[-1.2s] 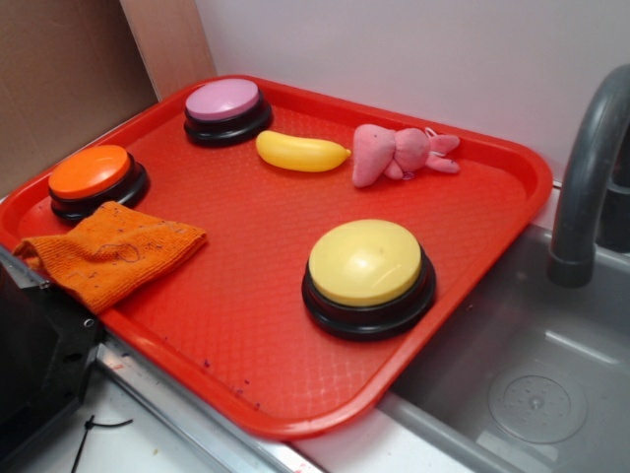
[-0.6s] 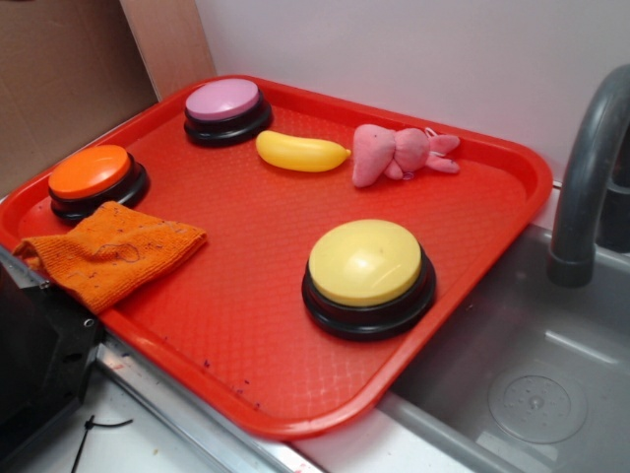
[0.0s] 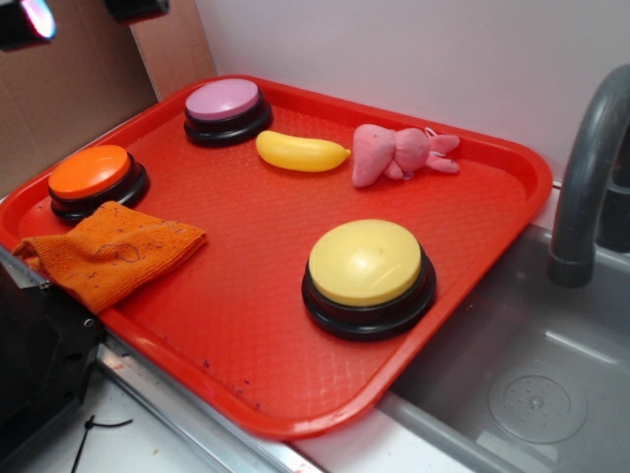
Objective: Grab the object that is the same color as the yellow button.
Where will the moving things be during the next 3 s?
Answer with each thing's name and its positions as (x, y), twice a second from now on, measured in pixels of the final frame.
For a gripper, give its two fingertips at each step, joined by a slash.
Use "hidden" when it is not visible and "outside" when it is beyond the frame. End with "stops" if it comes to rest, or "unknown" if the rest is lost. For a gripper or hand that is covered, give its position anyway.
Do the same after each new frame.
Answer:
yellow toy banana: (300, 153) (300, 153) (300, 153) (308, 151) (299, 138) (251, 100) (205, 59)
robot's right gripper: (43, 48)/(133, 26) (155, 97)/(228, 59) (213, 139)/(275, 107) (261, 178)/(318, 152) (272, 176)/(312, 161) (222, 115)/(271, 111) (161, 47)/(207, 53)

